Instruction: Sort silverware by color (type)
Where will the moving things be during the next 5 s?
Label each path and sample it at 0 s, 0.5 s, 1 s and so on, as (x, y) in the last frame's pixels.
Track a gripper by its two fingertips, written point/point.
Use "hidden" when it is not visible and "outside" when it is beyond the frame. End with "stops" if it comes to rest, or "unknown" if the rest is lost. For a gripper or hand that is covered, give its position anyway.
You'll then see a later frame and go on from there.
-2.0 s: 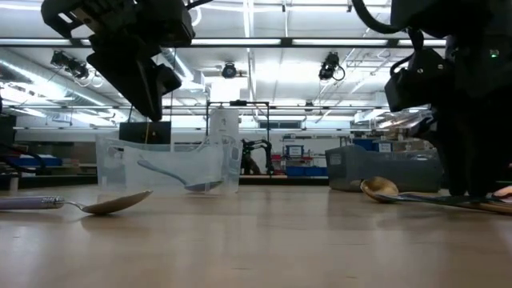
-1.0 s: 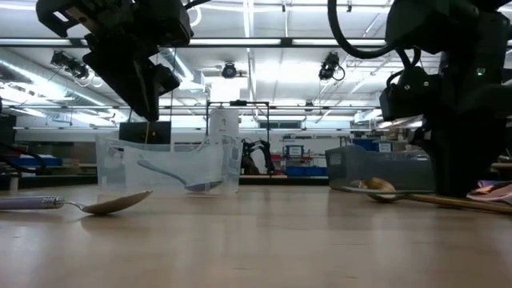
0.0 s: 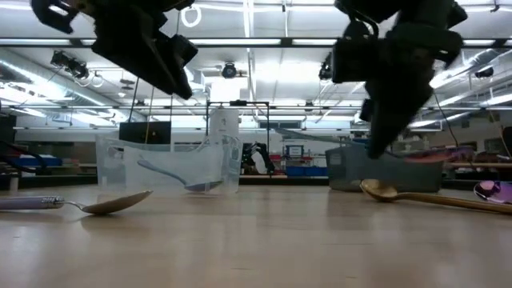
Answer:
iridescent spoon: (382, 148) (346, 130) (323, 101) (306, 77) (304, 76) (282, 92) (249, 99) (211, 104) (196, 117) (185, 133) (179, 149)
robot's left gripper: (189, 97)/(174, 92) (233, 105)/(222, 118) (265, 79)/(255, 101) (275, 75)/(266, 96) (270, 86)/(269, 87) (259, 104)/(258, 105) (231, 94)/(231, 94) (183, 114)/(183, 114) (178, 114)/(178, 115) (166, 115)/(166, 116) (170, 144)/(169, 145)
robot's right gripper: (375, 156)/(374, 158) (326, 137)/(327, 139) (294, 103)/(295, 107) (278, 78)/(279, 82) (277, 81)/(278, 85) (272, 73)/(277, 94) (275, 82)/(279, 100) (277, 78)/(284, 89) (303, 94)/(312, 102) (314, 104)/(323, 111) (313, 101)/(322, 109)

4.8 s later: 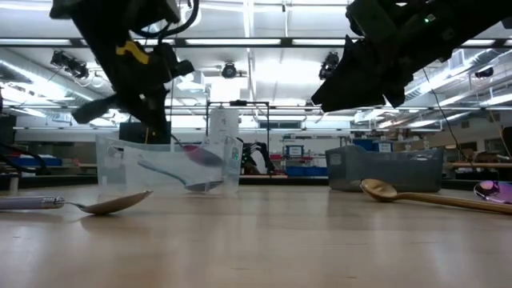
iridescent spoon: (178, 142) (181, 158) (178, 165) (178, 165) (180, 168) (182, 172) (185, 176) stops
robot's left gripper: (167, 137)/(166, 137) (167, 149)/(165, 151) (175, 131)/(162, 140) (184, 108)/(173, 114) (159, 142)/(147, 147) (170, 148)/(159, 155) (188, 124)/(178, 130) (191, 118)/(181, 123) (190, 117)/(180, 123) (189, 116)/(179, 122) (187, 113)/(176, 119)
robot's right gripper: (314, 102)/(322, 109) (313, 101)/(321, 108) (313, 101)/(321, 109) (335, 126)/(337, 132) (328, 114)/(330, 119) (327, 112)/(329, 118) (398, 137)/(387, 144) (510, 152)/(468, 152) outside/(495, 182) outside/(494, 201) outside/(509, 213)

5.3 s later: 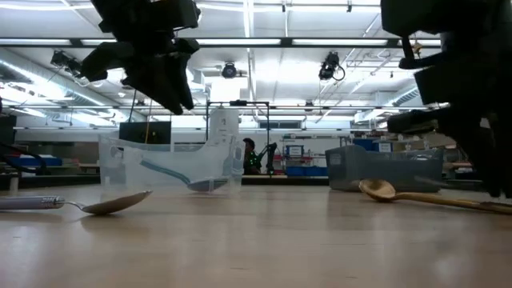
iridescent spoon: (490, 190) (441, 159) (358, 122) (303, 99) (288, 91) (287, 93) (270, 104) (240, 88) (195, 118) (173, 120) (179, 137)
robot's left gripper: (191, 108)/(181, 114) (198, 103)/(189, 110) (199, 90)/(183, 101) (233, 58)/(222, 71) (269, 86)/(258, 103) (267, 93)/(264, 98) (252, 109)/(251, 110) (221, 89)/(220, 89) (182, 113)/(181, 114) (162, 116)/(161, 117) (170, 134)/(168, 135)
robot's right gripper: (508, 198)/(504, 198) (452, 168)/(450, 169) (334, 126)/(334, 128) (290, 106)/(291, 108) (273, 91)/(274, 93) (272, 92)/(273, 94) (270, 86)/(273, 101) (270, 81)/(273, 98) (273, 72)/(275, 86) (279, 58)/(282, 70) (287, 61)/(291, 73)

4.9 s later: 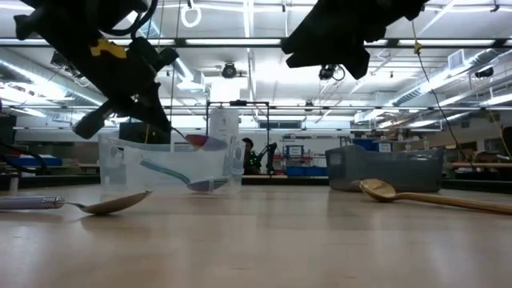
iridescent spoon: (180, 134) (177, 148) (186, 163) (192, 173) stops
robot's left gripper: (170, 129)/(169, 130) (168, 144)/(167, 145) (177, 151)/(170, 157) (189, 124)/(178, 136) (183, 93)/(173, 102) (171, 92)/(161, 92) (136, 66)/(113, 55) (124, 71)/(104, 54) (98, 116)/(75, 101) (96, 141)/(70, 135) (97, 150)/(72, 147)
robot's right gripper: (284, 53)/(288, 66) (289, 69)/(293, 82) (290, 70)/(294, 82) (290, 72)/(295, 84) (290, 72)/(294, 84) (291, 72)/(294, 84) (288, 78)/(292, 87) (286, 89)/(289, 98) (301, 113)/(304, 120) (300, 114)/(303, 119) (351, 156)/(354, 159)

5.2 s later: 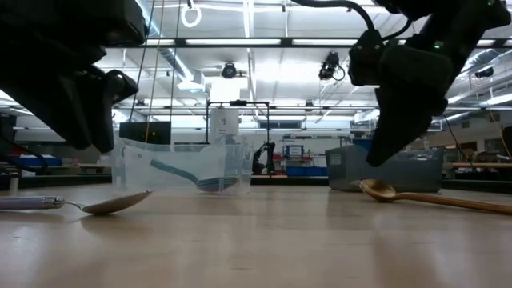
gold spoon: (435, 198) (435, 198) (436, 200) (438, 201) (436, 202) (433, 202) (418, 172) (403, 141) (387, 115) (379, 118) (376, 127)
robot's left gripper: (106, 151)/(84, 148) (129, 152)/(113, 151) (135, 154)/(119, 154) (135, 154)/(118, 154) (135, 154)/(118, 154) (134, 153)/(116, 153) (132, 152)/(114, 152) (140, 149)/(123, 150) (147, 145)/(131, 145) stops
robot's right gripper: (368, 162)/(370, 165) (398, 164)/(402, 168) (407, 189)/(411, 187) (411, 187)/(414, 186) (425, 211)/(425, 209) (426, 214)/(426, 214) (397, 183)/(397, 183) (367, 143)/(367, 143) (365, 114)/(365, 114) (371, 117)/(371, 117) (371, 123)/(370, 122)

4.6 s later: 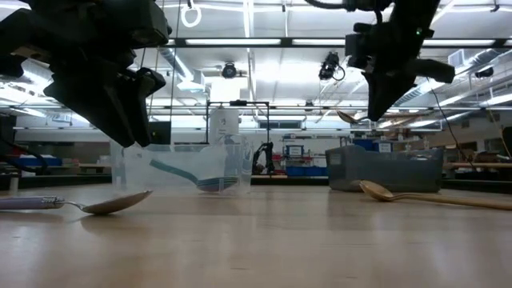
gold spoon: (378, 120) (376, 129) (376, 147) (381, 158) (384, 169) hidden hidden hidden hidden hidden hidden
robot's left gripper: (148, 144)/(132, 145) (150, 144)/(134, 145) (149, 145)/(133, 146) (150, 144)/(134, 146) (150, 144)/(134, 145) (147, 146)/(132, 147) (140, 150)/(128, 148) (156, 147)/(146, 147) (170, 146)/(161, 145) (178, 143)/(170, 143) (179, 142)/(171, 143)
robot's right gripper: (372, 119)/(372, 119) (371, 124)/(371, 124) (370, 144)/(370, 144) (374, 162)/(374, 162) (379, 175)/(374, 172) (366, 163)/(360, 160) (347, 112)/(348, 110) (344, 114)/(346, 117) (371, 156)/(372, 158) (407, 180)/(407, 180) (414, 197)/(414, 195)

